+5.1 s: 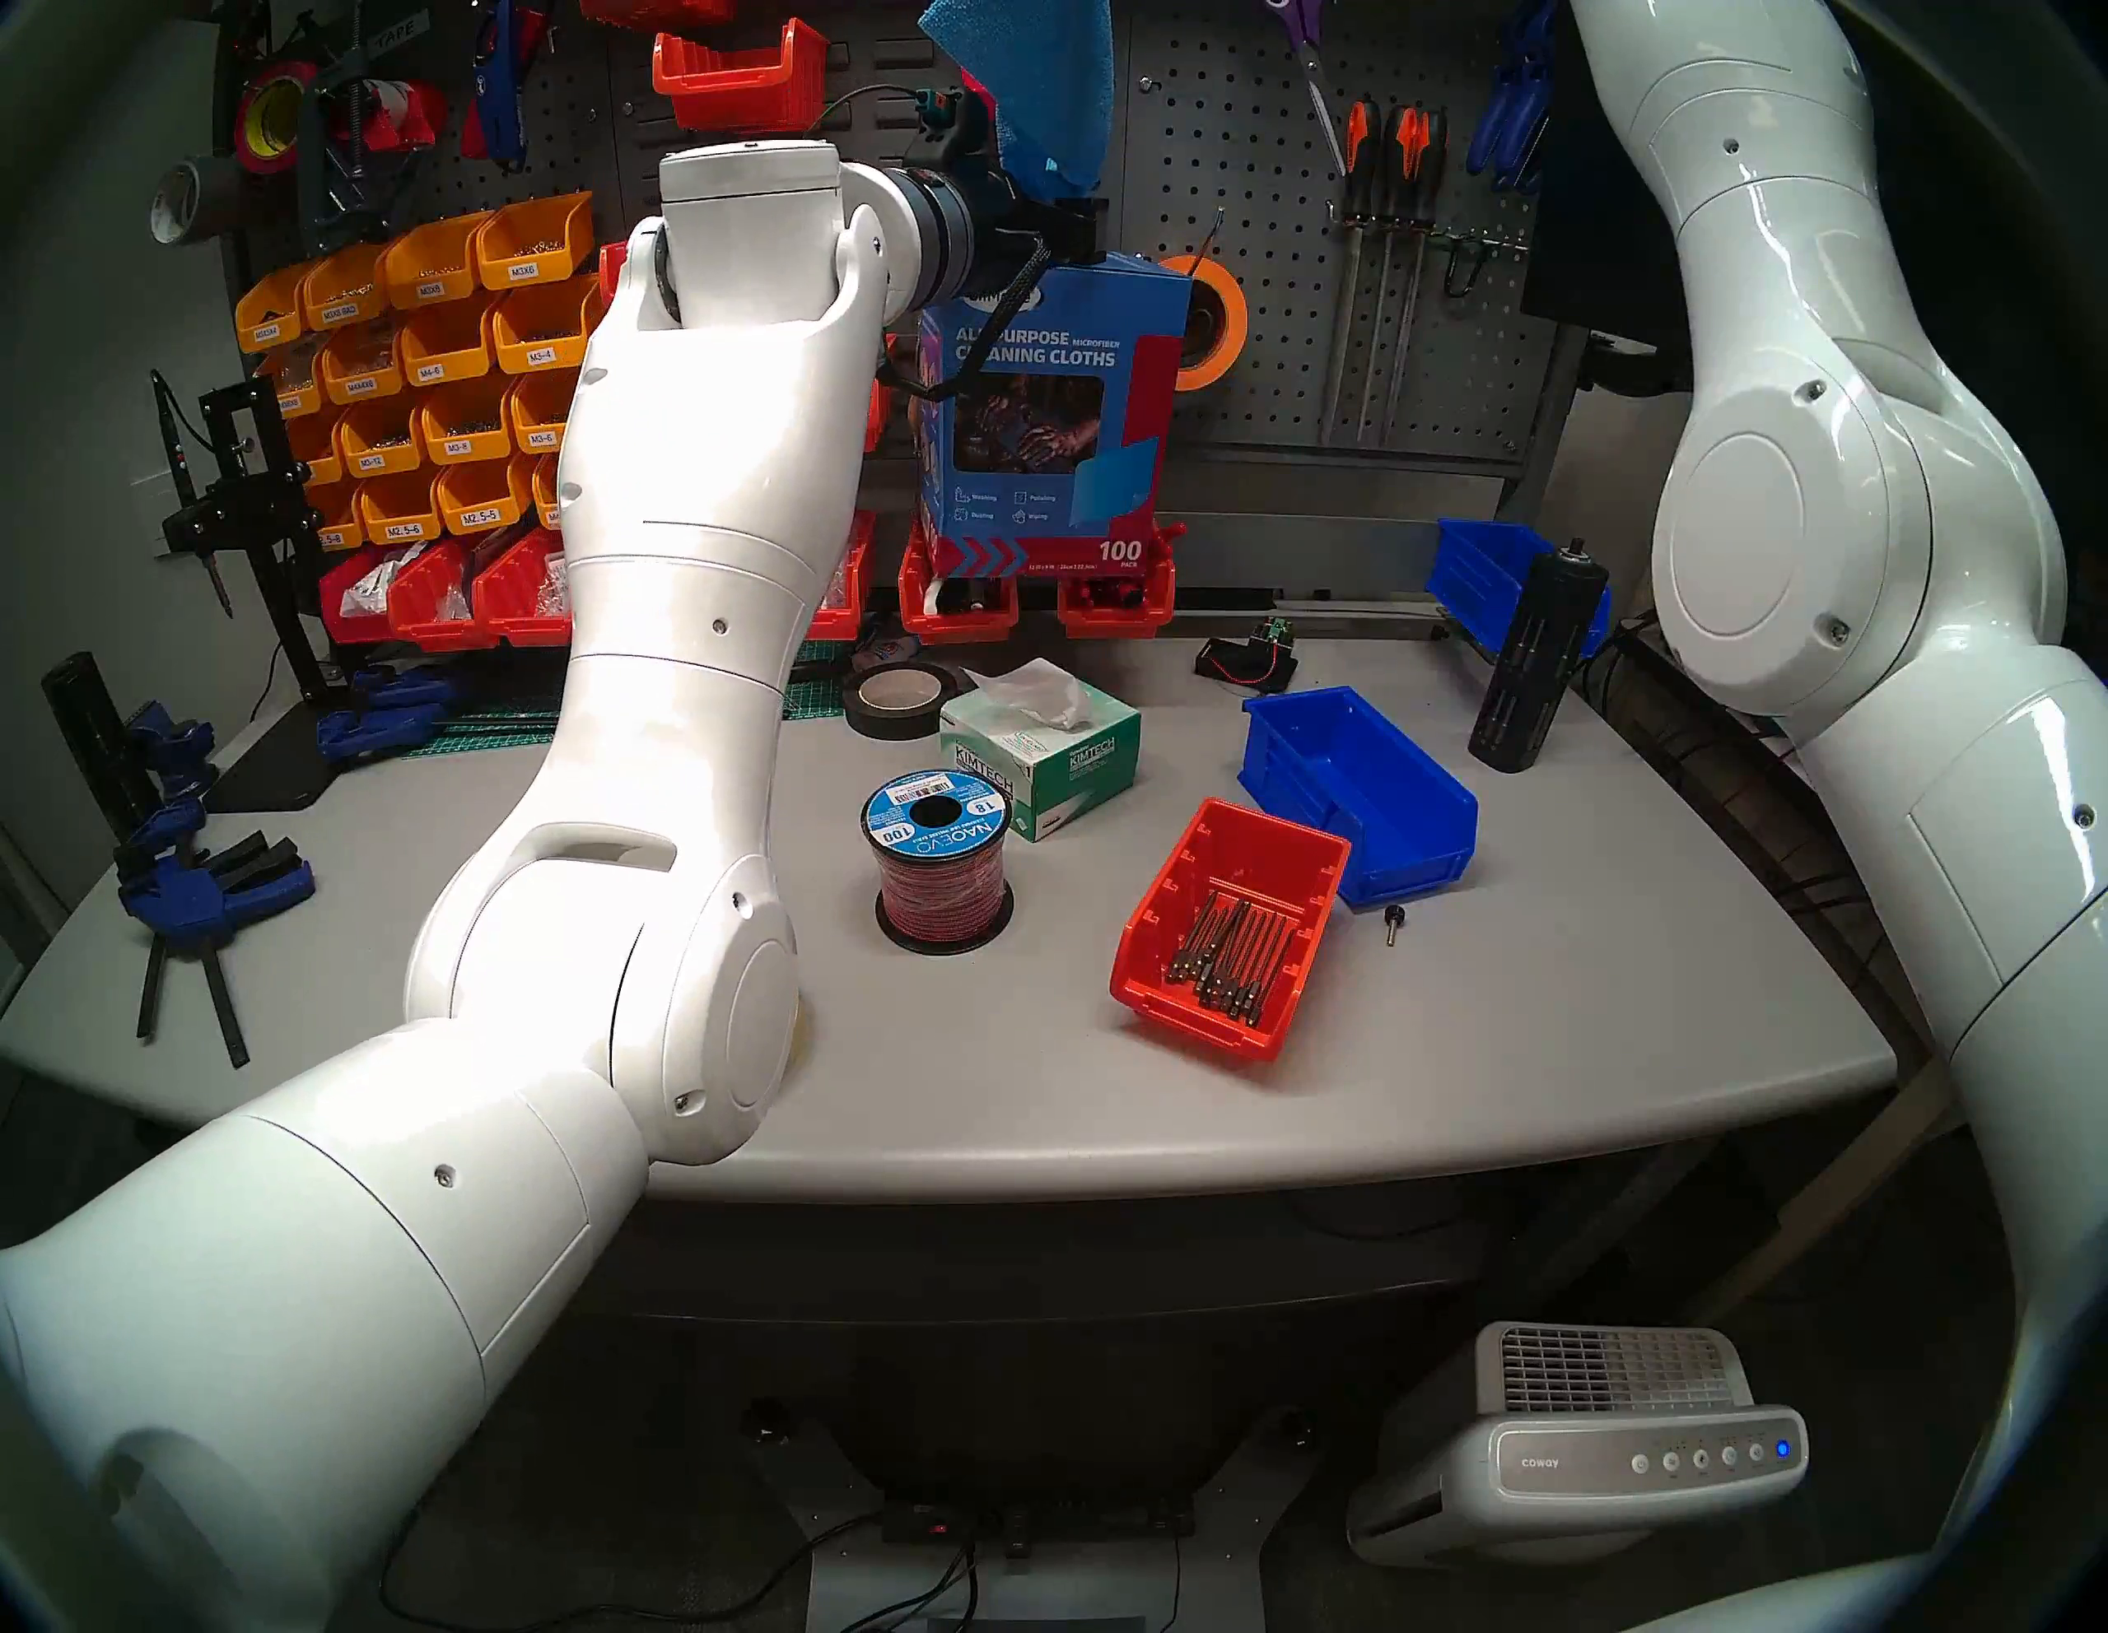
blue shop towel: [1034, 63] [1040, 65] [1041, 66] [1036, 63] [996, 60] [949, 56] [975, 92] [1136, 138] [1184, 153] [1231, 167] [1278, 181]
robot's left gripper: [984, 204]/[1090, 209] [994, 207]/[1097, 216] [1038, 206]/[1042, 207] [1035, 198]/[1039, 198] [1039, 162]/[1043, 163] [1030, 194]/[1034, 195] [1041, 186]/[1045, 187] [1013, 174]/[1017, 175] [952, 164]/[1024, 189] [960, 153]/[1043, 187] [897, 118]/[978, 162]

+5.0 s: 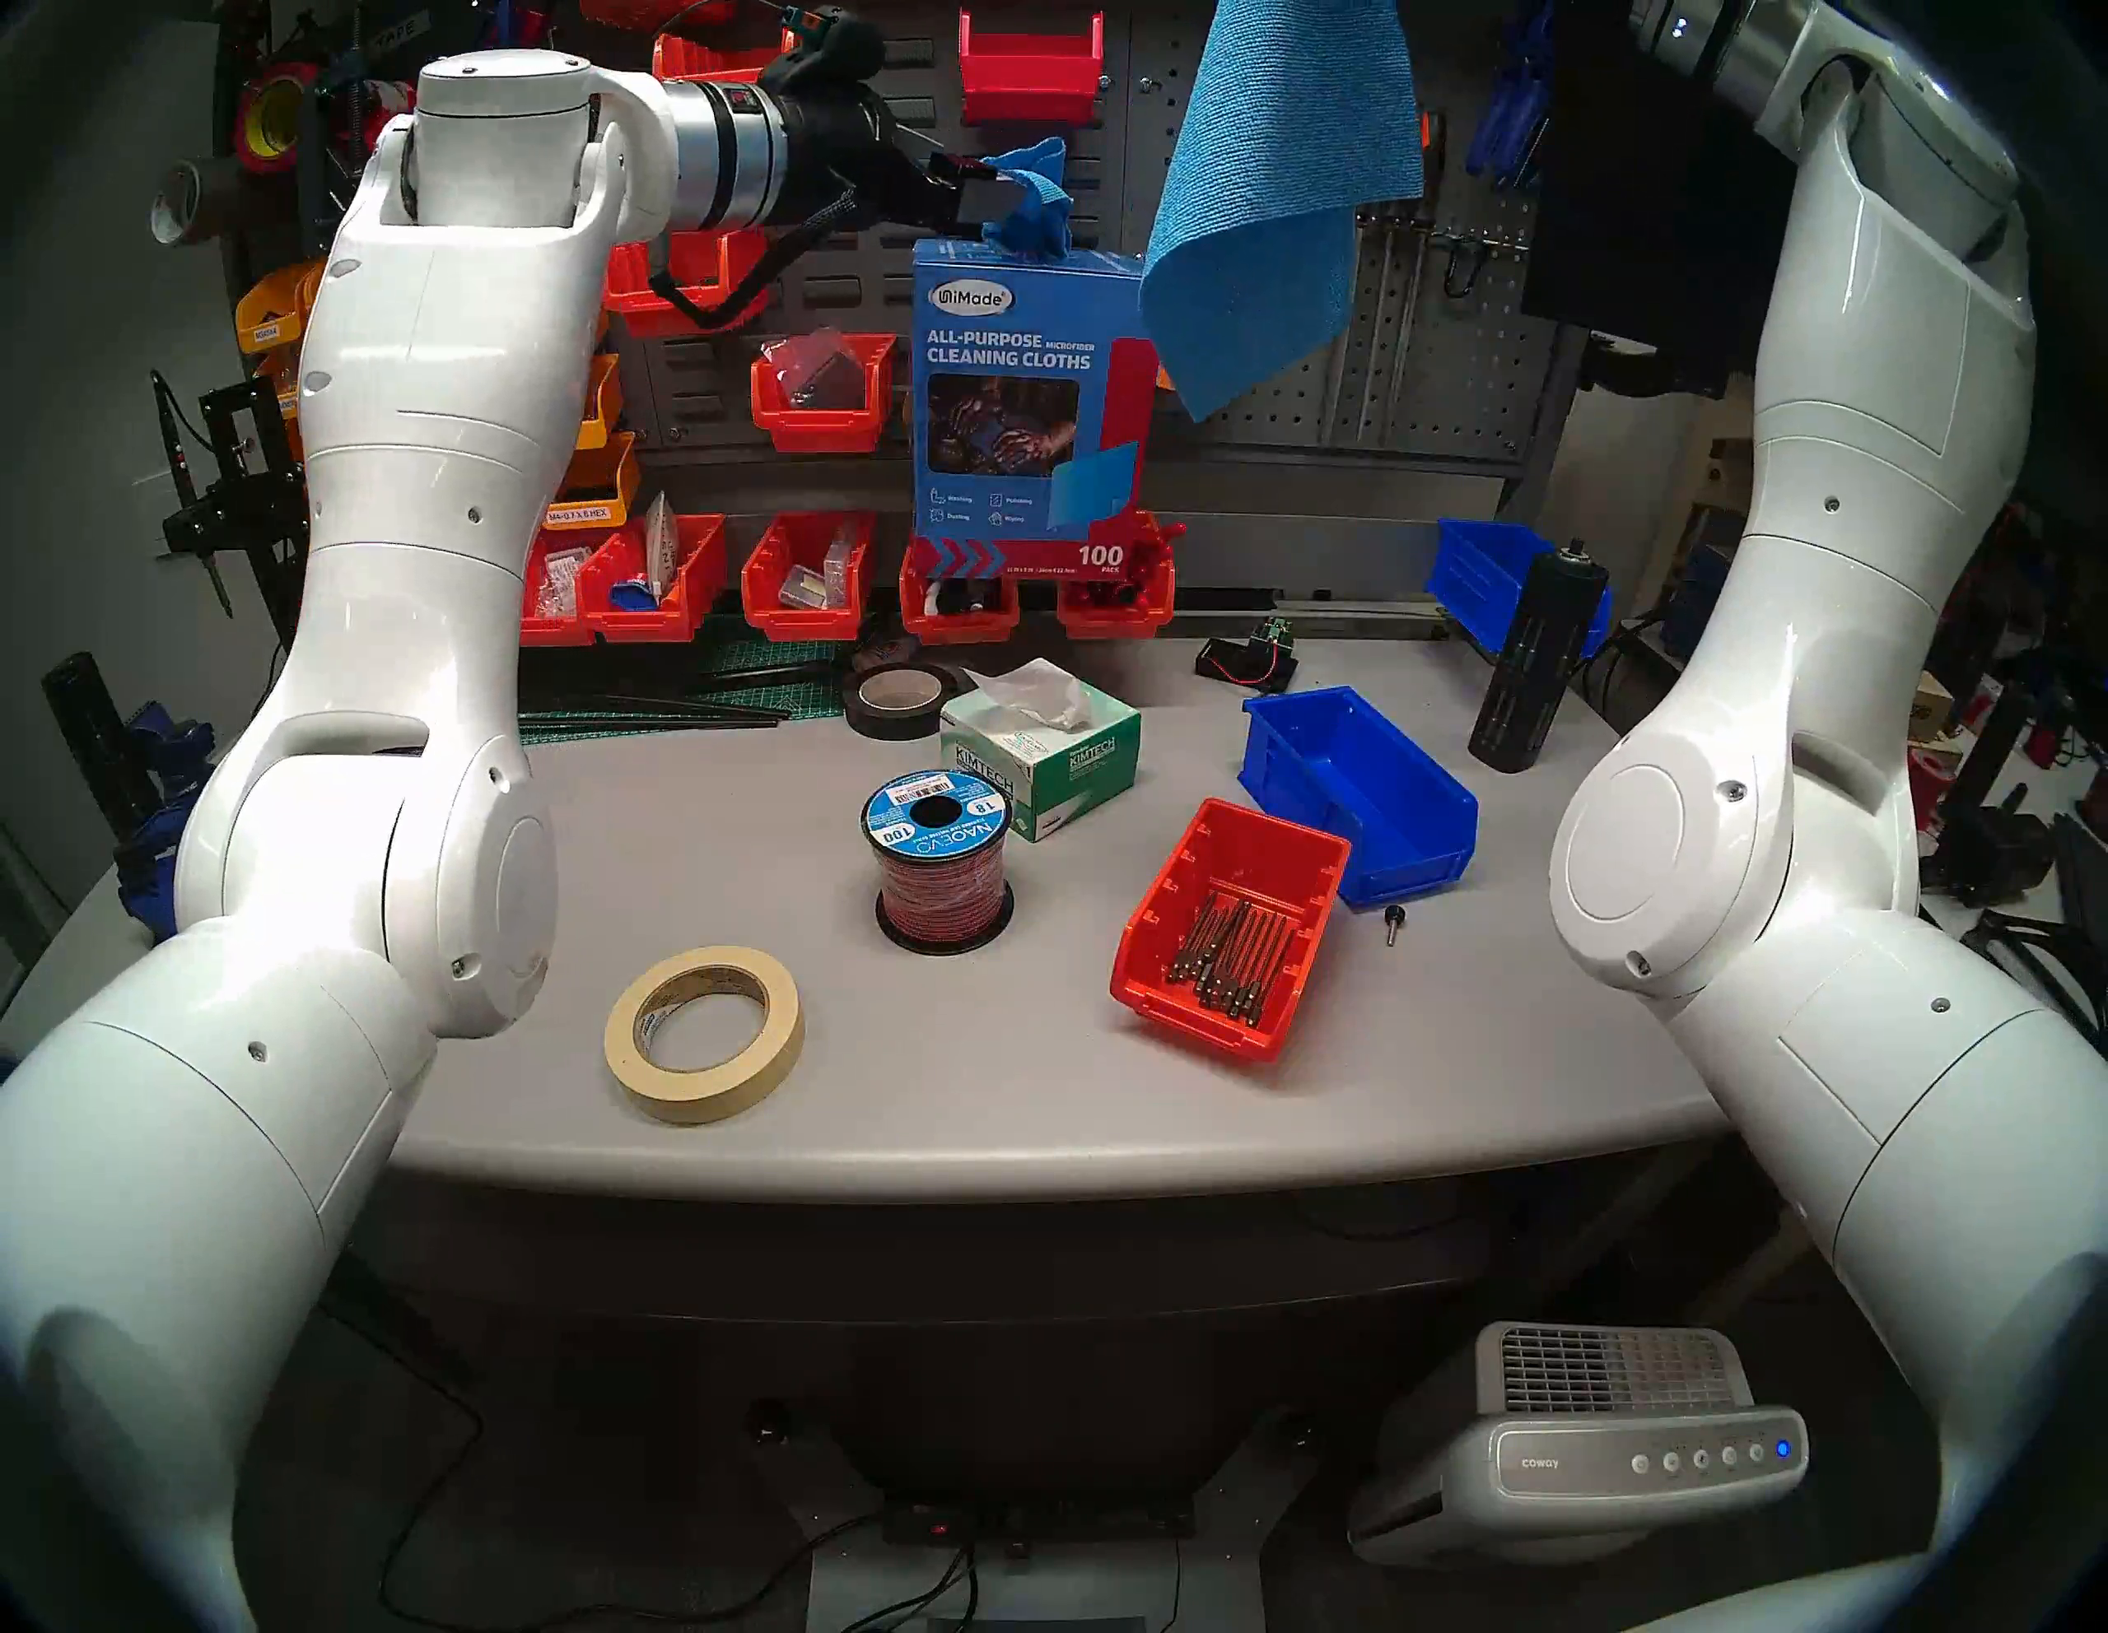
blue shop towel: [1278, 181] [1318, 295] [1358, 409] [1386, 516] [1369, 594] [1351, 671] [1340, 727] [1338, 749] stops
robot's left gripper: [897, 118]/[978, 162] [828, 58]/[904, 104] [801, 179]/[878, 230] [801, 273]/[887, 324] [770, 314]/[874, 357] [733, 361]/[852, 397] [748, 381]/[868, 415] [763, 385]/[881, 418] [776, 409]/[901, 433] [723, 509]/[851, 528] [651, 557]/[783, 565]
robot's right gripper: outside outside [1477, 174]/[1475, 175] [1557, 315]/[1555, 316] [1523, 466]/[1521, 467] [1476, 568]/[1474, 568] [1468, 631]/[1394, 664] [1509, 607]/[1431, 635] [1416, 452]/[1330, 487] [1482, 416]/[1380, 439] [1494, 468]/[1392, 488]

